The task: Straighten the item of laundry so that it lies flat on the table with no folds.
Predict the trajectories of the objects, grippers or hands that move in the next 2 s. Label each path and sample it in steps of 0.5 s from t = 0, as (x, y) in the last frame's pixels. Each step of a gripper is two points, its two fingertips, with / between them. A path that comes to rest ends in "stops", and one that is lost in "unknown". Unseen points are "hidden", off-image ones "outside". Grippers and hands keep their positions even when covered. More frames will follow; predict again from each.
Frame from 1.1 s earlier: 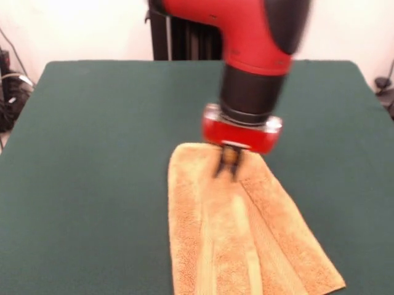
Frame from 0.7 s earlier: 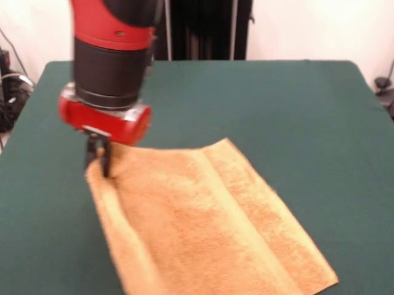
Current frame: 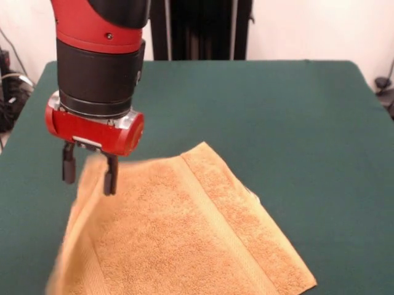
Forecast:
orange towel: (172, 246) (158, 252) stops
gripper: (100, 189)/(82, 184) (101, 202)/(70, 193) (98, 208)/(66, 199) (105, 210)/(73, 202) (109, 211)/(77, 203)

